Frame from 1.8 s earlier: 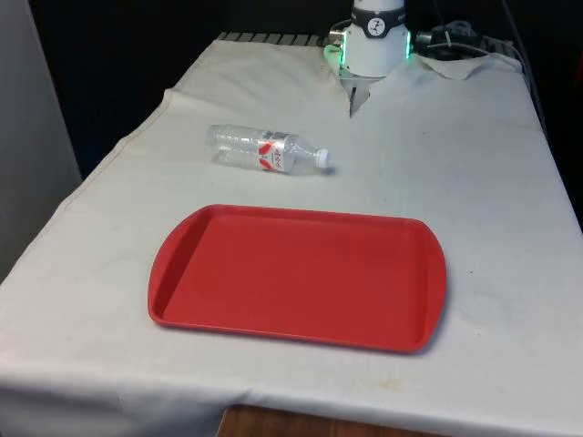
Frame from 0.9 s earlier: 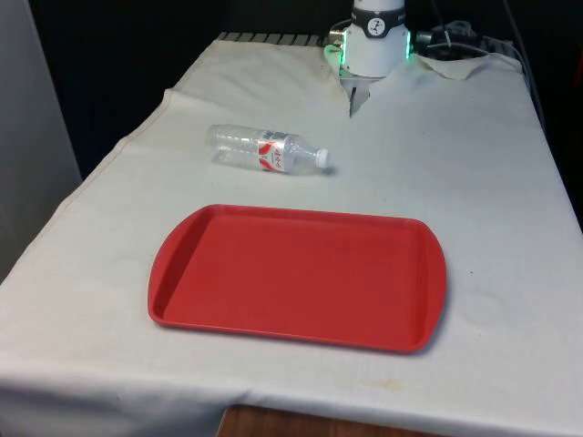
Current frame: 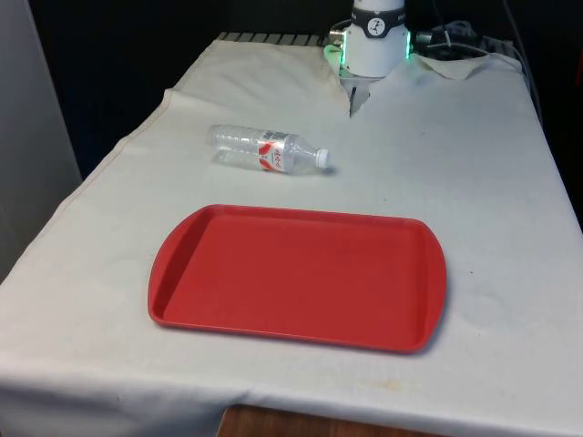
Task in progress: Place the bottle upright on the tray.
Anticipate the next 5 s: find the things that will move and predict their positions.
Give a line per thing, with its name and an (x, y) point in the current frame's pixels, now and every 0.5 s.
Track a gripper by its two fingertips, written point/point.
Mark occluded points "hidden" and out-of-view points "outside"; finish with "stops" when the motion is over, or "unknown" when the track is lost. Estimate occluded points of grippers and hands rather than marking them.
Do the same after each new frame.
black two-finger gripper: outside outside (288, 18)/(348, 19) (279, 24)/(339, 25) (267, 33)/(326, 34) (258, 43)/(316, 45) (250, 54)/(306, 55) (247, 61)/(304, 62) (247, 67)/(304, 69) (246, 73)/(304, 74) (248, 79)/(305, 79)

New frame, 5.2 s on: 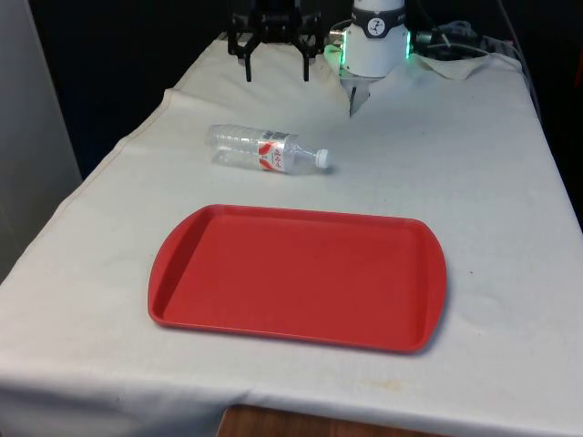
black two-finger gripper: (249, 81)/(306, 81) (248, 90)/(305, 90) (248, 94)/(305, 94) (249, 98)/(305, 97) (251, 101)/(307, 98) (255, 103)/(310, 96) (257, 104)/(311, 95) (256, 104)/(309, 94) (255, 106)/(306, 95) (256, 110)/(304, 96) (257, 113)/(301, 98)

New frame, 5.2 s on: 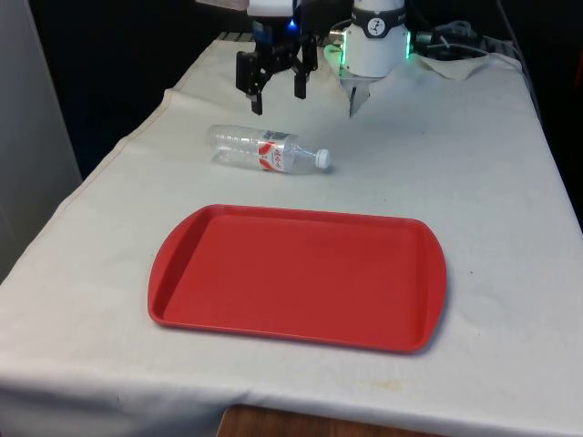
black two-finger gripper: (258, 114)/(301, 98) (259, 117)/(298, 100) (260, 120)/(294, 101) (261, 120)/(291, 100) (256, 121)/(284, 100) (251, 122)/(277, 100) (242, 122)/(267, 100) (237, 119)/(261, 97) (237, 117)/(261, 95) (244, 122)/(268, 100) (254, 127)/(277, 105)

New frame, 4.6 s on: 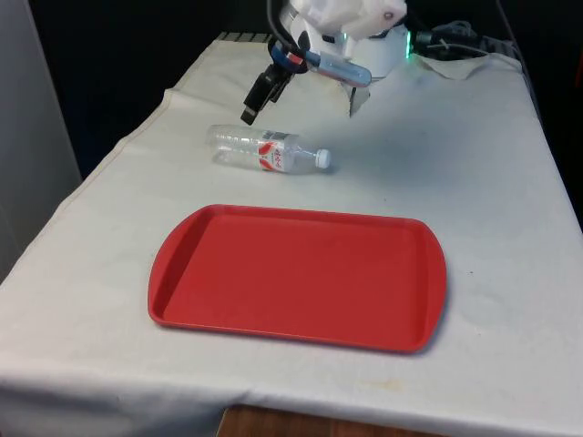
black two-finger gripper: (246, 123)/(270, 101) (257, 128)/(278, 106) (267, 134)/(286, 111) (272, 139)/(291, 115) (269, 147)/(287, 121) (264, 151)/(283, 125) (260, 153)/(279, 128) (257, 155)/(277, 130) (262, 156)/(280, 132) (264, 159)/(282, 134) (265, 161)/(283, 136)

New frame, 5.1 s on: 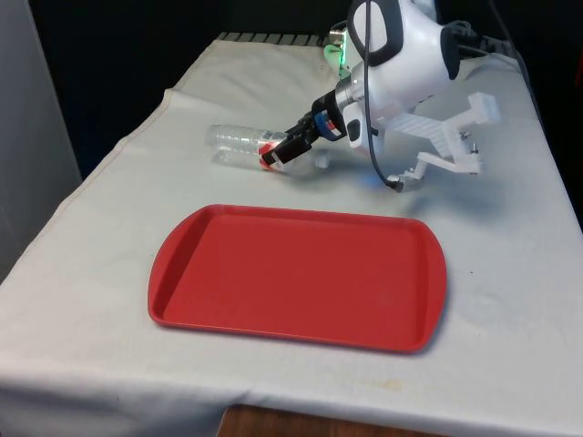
clear plastic water bottle: (263, 150) (263, 150) (263, 147) (262, 137) (260, 120) (258, 101) (257, 86) (261, 88) (267, 93) (271, 94) (275, 91)
black two-finger gripper: (265, 161)/(283, 136) (266, 161)/(283, 137) (268, 157)/(281, 137) (269, 146)/(278, 133) (267, 129)/(276, 117) (265, 111)/(273, 100) (264, 95)/(272, 85) (269, 96)/(277, 86) (275, 101)/(283, 90) (278, 101)/(287, 90) (281, 98)/(289, 87)

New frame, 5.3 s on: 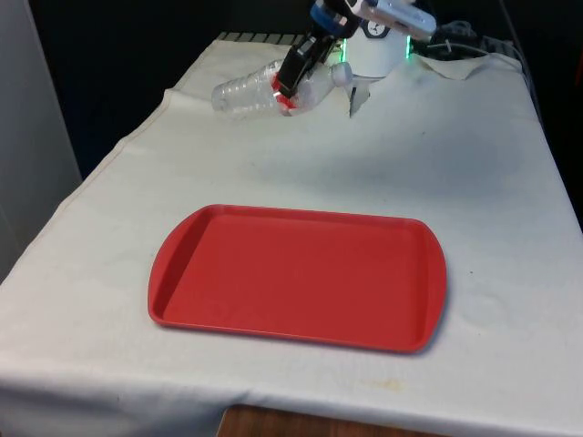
clear plastic water bottle: (279, 89) (285, 87) (295, 92) (307, 98) (316, 105) (324, 111) (334, 114) (339, 117) (339, 122) (328, 127) (312, 135)
black two-finger gripper: (284, 96)/(291, 85) (289, 92)/(296, 81) (300, 95)/(305, 84) (311, 101)/(315, 90) (320, 106)/(324, 95) (329, 111)/(331, 99) (337, 113)/(338, 102) (342, 116)/(343, 105) (339, 120)/(340, 108) (326, 125)/(328, 113) (310, 134)/(312, 121)

